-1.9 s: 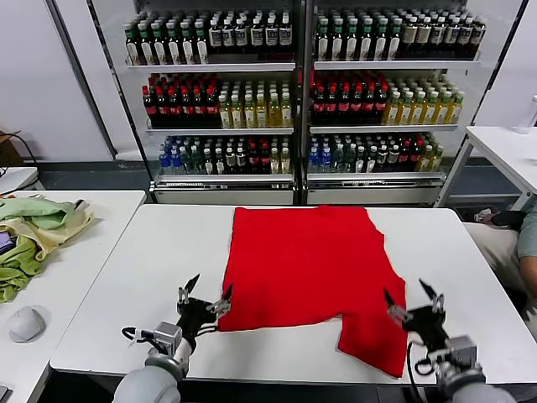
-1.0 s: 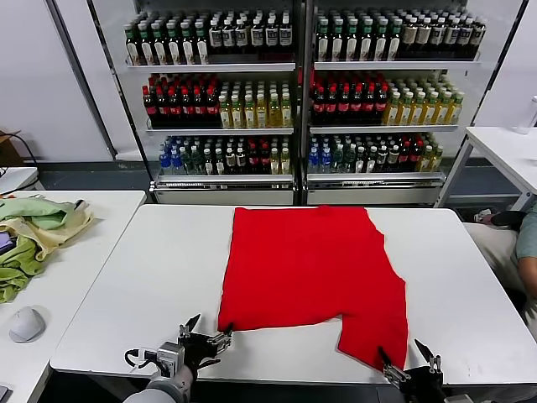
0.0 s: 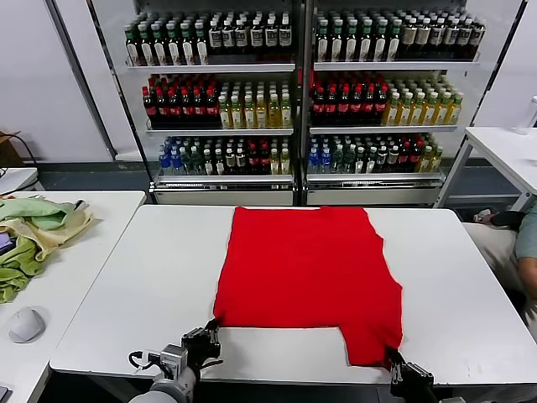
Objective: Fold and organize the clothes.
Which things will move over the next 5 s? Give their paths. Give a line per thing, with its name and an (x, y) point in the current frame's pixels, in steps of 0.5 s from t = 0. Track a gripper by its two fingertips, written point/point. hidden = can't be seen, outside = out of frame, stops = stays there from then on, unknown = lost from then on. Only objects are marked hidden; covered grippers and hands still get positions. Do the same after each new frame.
red T-shirt: (309, 274) (296, 282) (289, 286) (286, 281) (285, 270) stops
robot's left gripper: (216, 323)/(217, 323) (196, 321)/(198, 322) (185, 335)/(187, 336) (189, 314)/(191, 315) (191, 290)/(192, 290) (197, 279)/(199, 279) (198, 277)/(200, 277) (185, 280)/(198, 282) (177, 290)/(208, 295) (179, 297)/(204, 300) (191, 303)/(197, 304)
robot's right gripper: (385, 350)/(383, 350) (375, 350)/(372, 350) (371, 343)/(368, 344) (373, 300)/(371, 301) (366, 281)/(364, 281) (366, 274)/(363, 275) (359, 284)/(357, 285) (371, 284)/(353, 289) (382, 301)/(350, 307) (370, 307)/(351, 309) (365, 307)/(361, 307)

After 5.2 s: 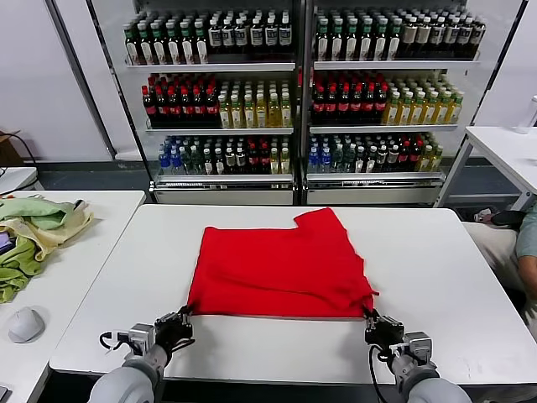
red T-shirt: (281, 271) (280, 291) (278, 300) (278, 303) (278, 303) (278, 303) (278, 303) (277, 303) (276, 303) (276, 306) (276, 310)
robot's left gripper: (190, 308)/(192, 308) (181, 331)/(183, 331) (166, 336)/(180, 339) (159, 301)/(192, 305) (170, 262)/(200, 264) (172, 250)/(199, 252) (179, 249)/(205, 252) (183, 251)/(205, 254) (193, 253)/(200, 254) (193, 252)/(194, 253) (192, 261)/(194, 261)
robot's right gripper: (367, 310)/(364, 311) (374, 333)/(371, 334) (385, 326)/(364, 331) (373, 273)/(340, 277) (350, 229)/(321, 230) (345, 221)/(319, 221) (341, 224)/(315, 225) (336, 228)/(316, 228) (326, 227)/(321, 227) (328, 221)/(326, 221) (338, 237)/(336, 237)

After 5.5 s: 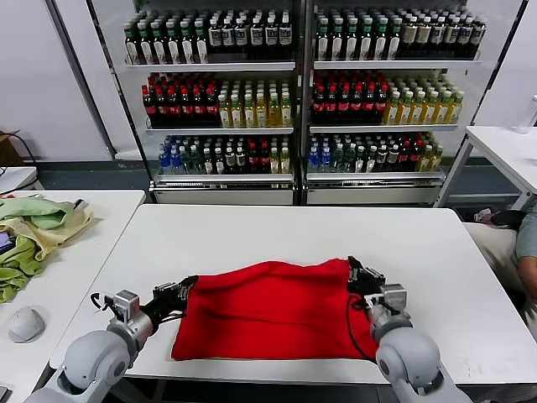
red T-shirt: (275, 313) (277, 316) (278, 319) (278, 319) (278, 320) (278, 320) (278, 320) (280, 320) (267, 319) (208, 312) (175, 307)
robot's left gripper: (195, 277)/(197, 278) (194, 286)/(195, 286) (186, 286)/(188, 286) (185, 293)/(186, 294) (181, 298)/(189, 302) (171, 290)/(199, 294) (167, 308)/(199, 304) (183, 315)/(198, 311) (184, 311)/(187, 310) (101, 286)/(103, 285) (116, 268)/(119, 268)
robot's right gripper: (354, 263)/(352, 264) (367, 275)/(365, 276) (366, 285)/(363, 285) (369, 290)/(367, 290) (372, 303)/(362, 304) (385, 299)/(354, 303) (386, 300)/(350, 305) (387, 301)/(351, 305) (388, 300)/(352, 305) (391, 294)/(354, 299) (394, 293)/(356, 298)

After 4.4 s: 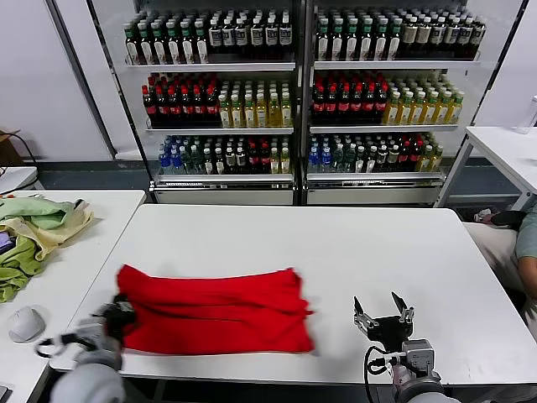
red T-shirt: (215, 313) (181, 308) (193, 307) (206, 307) (202, 310) (202, 310) (202, 310) (202, 310) (204, 310) (193, 308) (174, 306)
robot's left gripper: (122, 292)/(125, 292) (95, 268)/(98, 267) (180, 274)/(182, 274) (211, 274)/(215, 274) (179, 255)/(205, 251) (134, 293)/(169, 287) (143, 301)/(174, 295) (154, 305)/(179, 296) (164, 304)/(178, 298) (167, 300)/(169, 299) (98, 277)/(101, 275)

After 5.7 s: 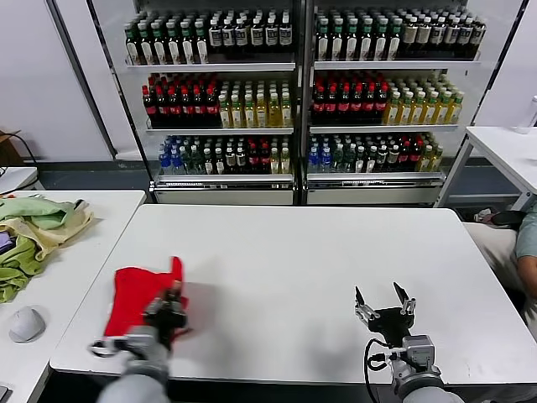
red T-shirt: (148, 302) (182, 294) (218, 287) (241, 296) (245, 298) (245, 298) (245, 298) (249, 293) (271, 280) (292, 275) (297, 276)
robot's left gripper: (168, 288)/(171, 288) (206, 262)/(209, 263) (228, 261)/(232, 263) (260, 255)/(286, 261) (211, 228)/(248, 234) (142, 217)/(181, 225) (128, 219)/(168, 227) (131, 220)/(171, 229) (130, 221)/(170, 231) (142, 222)/(181, 232) (151, 212)/(190, 224)
robot's right gripper: (393, 286)/(356, 290) (392, 285)/(355, 289) (394, 285)/(356, 289) (396, 281)/(358, 286) (380, 275)/(343, 280) (312, 293)/(279, 298) (293, 307)/(270, 308) (281, 298)/(275, 298) (309, 261)/(306, 262) (327, 259)/(324, 259) (355, 244)/(337, 249)

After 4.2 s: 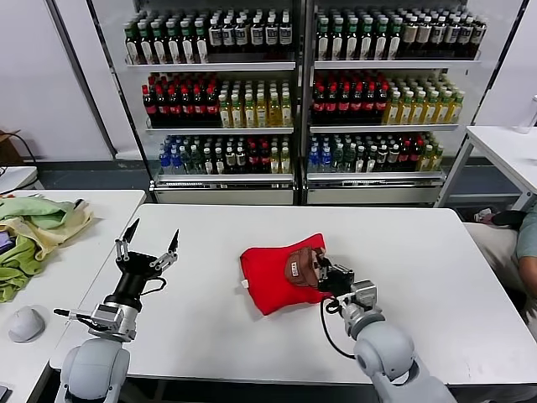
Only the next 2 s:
red T-shirt: (284, 274) (296, 275) stops
robot's left gripper: (136, 222)/(175, 232) (146, 220)/(184, 230) (153, 205)/(193, 218) stops
robot's right gripper: (318, 257)/(315, 258) (335, 257)/(328, 260) (368, 231)/(342, 239) (391, 218)/(359, 227) (407, 213)/(373, 221)

